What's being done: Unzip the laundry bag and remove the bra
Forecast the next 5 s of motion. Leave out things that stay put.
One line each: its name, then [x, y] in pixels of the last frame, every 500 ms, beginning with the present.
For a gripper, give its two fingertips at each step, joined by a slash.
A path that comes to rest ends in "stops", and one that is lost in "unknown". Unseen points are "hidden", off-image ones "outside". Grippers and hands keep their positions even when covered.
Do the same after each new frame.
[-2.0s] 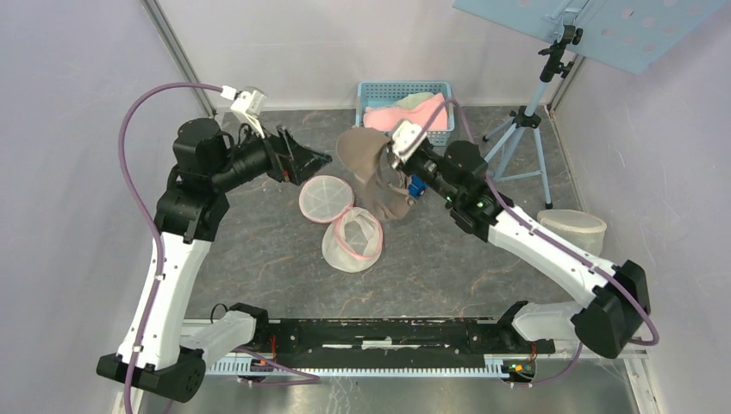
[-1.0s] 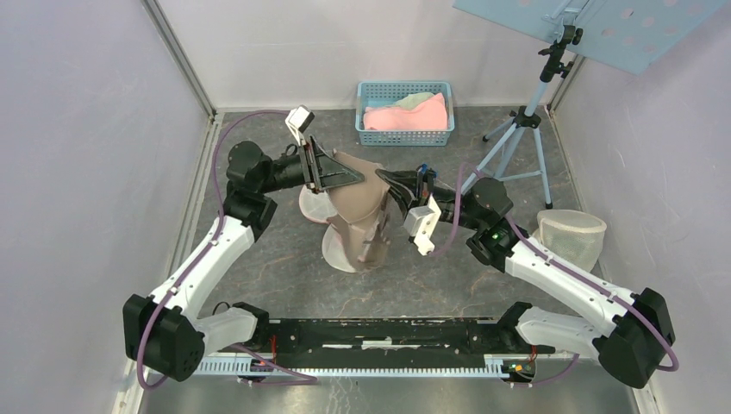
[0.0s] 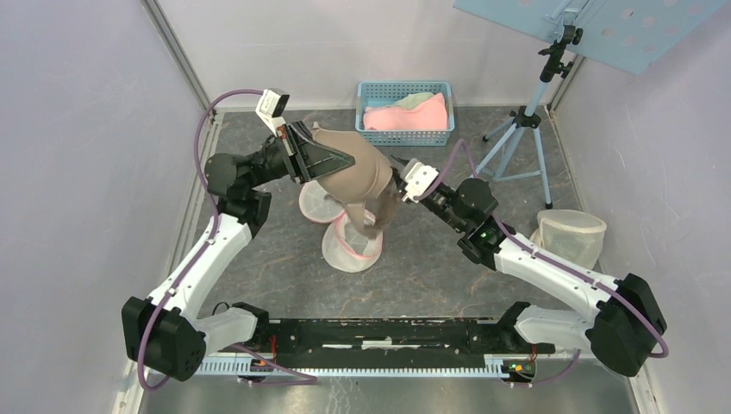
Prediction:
brown bra: [358, 175] [356, 185] [361, 179] [351, 183] [347, 186] [346, 188] [346, 188] [348, 156] [359, 113] [361, 106] [361, 95]
robot's left gripper: [355, 157]/[355, 157] [354, 159]/[354, 159] [356, 165]/[356, 165] [351, 165]/[351, 165] [351, 166]/[351, 166] [352, 167]/[352, 167] [355, 165]/[355, 165] [330, 139]/[333, 144] [317, 180]/[319, 167] [344, 168]/[348, 153] [358, 163]/[360, 147]
robot's right gripper: [387, 162]/[392, 155] [378, 168]/[391, 149] [379, 147]/[379, 147] [371, 190]/[380, 164] [377, 202]/[383, 166] [367, 186]/[367, 161] [362, 165]/[361, 163] [357, 116]/[357, 116] [369, 74]/[369, 74] [366, 67]/[366, 67] [364, 59]/[364, 59]

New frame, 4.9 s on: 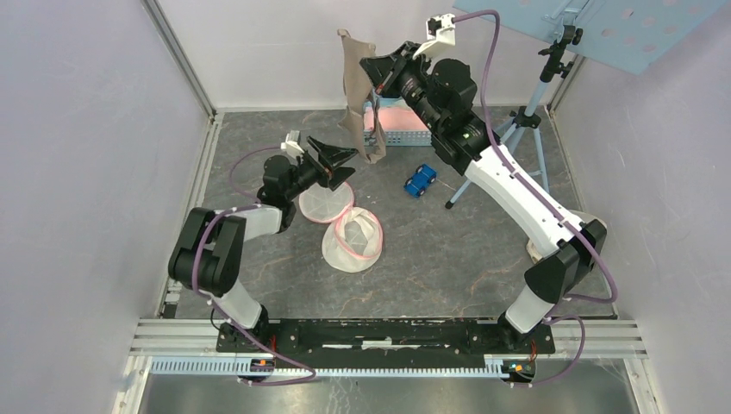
brown bra: [361, 96] [361, 91] [363, 91] [374, 95] [386, 99] [393, 99] [396, 96] [400, 93] [404, 102] stops
robot's left gripper: [354, 167]/[357, 150] [363, 149]/[361, 135] [354, 157]/[370, 147] [344, 152]/[373, 149] [345, 142]/[345, 142] [352, 113]/[352, 113] [367, 70]/[367, 70] [375, 83]/[375, 83] [366, 104]/[371, 106] [350, 93]/[367, 102] [345, 86]/[359, 93]
robot's right gripper: [365, 59]/[365, 59] [365, 53]/[365, 53] [367, 53]/[367, 53] [370, 50]/[370, 50] [379, 52]/[379, 52] [416, 79]/[416, 79] [421, 73]/[421, 73] [419, 75]/[419, 75] [416, 89]/[427, 91] [415, 80]/[445, 84] [406, 91]/[437, 87]

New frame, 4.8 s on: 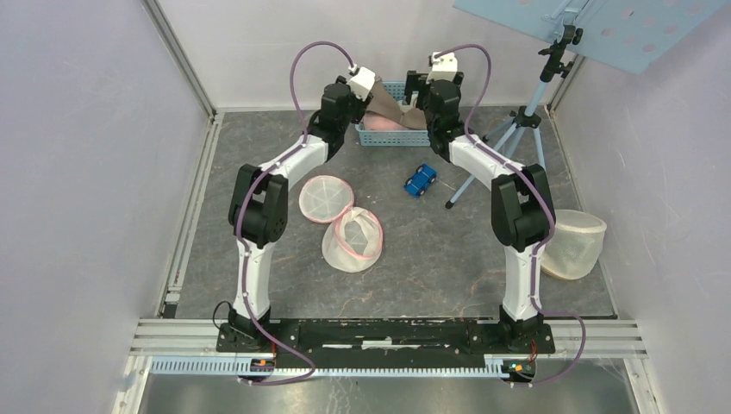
pink-trimmed mesh laundry bag: [342, 223] [342, 223] [342, 223] [342, 223] [342, 223] [342, 223] [342, 223] [342, 223] [342, 222] [337, 206] [330, 195]
robot's left gripper: [343, 93]/[359, 101] [353, 76]/[364, 82] [365, 108]/[374, 114] [358, 90]/[376, 100] [284, 138]/[302, 137] [280, 195]/[296, 191] [289, 202]/[304, 199] [292, 204]/[306, 201] [302, 204]/[309, 203] [291, 167]/[291, 167] [289, 172]/[289, 172]
robot's right gripper: [411, 84]/[442, 83] [405, 105]/[434, 96] [414, 115]/[443, 107] [400, 112]/[427, 99] [394, 151]/[415, 134] [382, 213]/[393, 194] [384, 235]/[393, 225] [381, 237]/[387, 234] [380, 237]/[381, 237] [383, 210]/[383, 210] [376, 208]/[376, 208]

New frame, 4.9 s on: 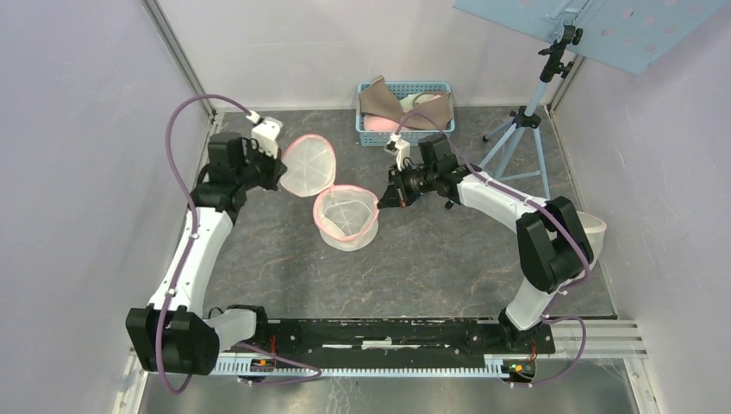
pink-trimmed mesh laundry bag: [330, 193] [333, 211] [335, 223] [337, 234] [338, 234] [338, 234] [309, 222] [279, 208] [253, 197] stops
robot's left gripper: [286, 167]/[286, 167] [297, 180]/[297, 180] [307, 195]/[307, 195] [317, 217]/[320, 225] [322, 236]/[331, 261] [329, 224]/[346, 244] [327, 231]/[344, 249] [287, 201]/[306, 213] [241, 198]/[266, 210] [241, 175]/[268, 189] [256, 170]/[282, 187]
robot's right gripper: [378, 206]/[378, 206] [373, 221]/[373, 221] [370, 221]/[370, 221] [370, 229]/[370, 229] [370, 234]/[373, 231] [378, 229]/[389, 213] [403, 223]/[413, 196] [437, 227]/[447, 198] [488, 227]/[502, 200] [549, 218]/[566, 190] [557, 238]/[567, 217]

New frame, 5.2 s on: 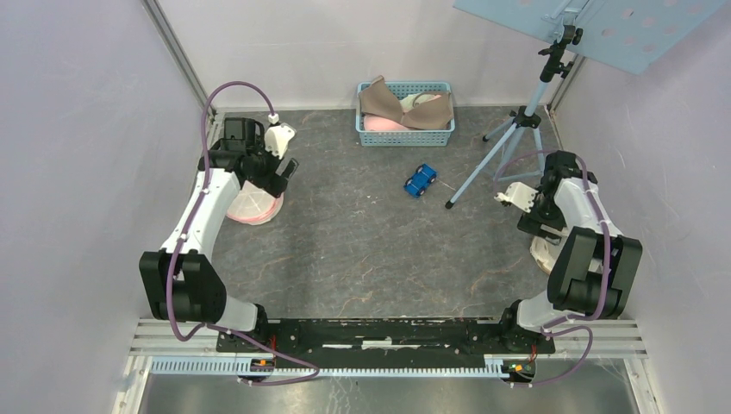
cream mesh laundry bag: [567, 246] [563, 248] [526, 250] [461, 252] [411, 254] [384, 252] [375, 249] [371, 248] [372, 242] [370, 221] [369, 209]
robot's left gripper: [259, 170]/[285, 187] [264, 168]/[289, 185] [277, 165]/[300, 185] [300, 192]/[312, 222] [343, 275]/[335, 300] [380, 286]/[370, 305] [385, 274]/[369, 292] [373, 281]/[370, 284] [374, 258]/[374, 258] [379, 205]/[379, 205] [381, 184]/[381, 184]
robot's right gripper: [554, 243]/[566, 218] [564, 241]/[570, 227] [524, 235]/[524, 235] [449, 237]/[449, 237] [403, 236]/[403, 236] [381, 238]/[381, 238] [370, 245]/[370, 244] [365, 242]/[362, 226] [393, 176]/[402, 155] [420, 173]/[439, 157] [405, 211]/[421, 193]

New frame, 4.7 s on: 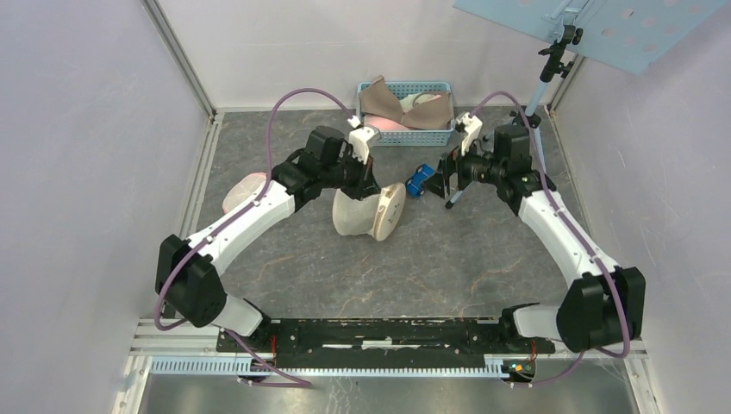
cream mesh laundry bag: [369, 210] [369, 207] [367, 208] [370, 212] [368, 218] [366, 227] [369, 239] [369, 244] [367, 256] [370, 260] [374, 262]
robot's left gripper: [380, 190]/[380, 190] [384, 181]/[384, 181] [380, 181]/[380, 181] [355, 185]/[365, 187] [341, 192]/[352, 209] [344, 197]/[351, 219] [345, 192]/[352, 218] [354, 216]/[355, 221] [355, 229]/[355, 229] stops
robot's right gripper: [420, 184]/[438, 167] [392, 217]/[409, 198] [390, 207]/[397, 200] [391, 189]/[391, 189] [385, 193]/[385, 193] [382, 206]/[382, 206] [381, 209]/[381, 209] [378, 213]/[378, 213] [385, 242]/[381, 209] [373, 235]/[373, 224] [374, 235]/[374, 234]

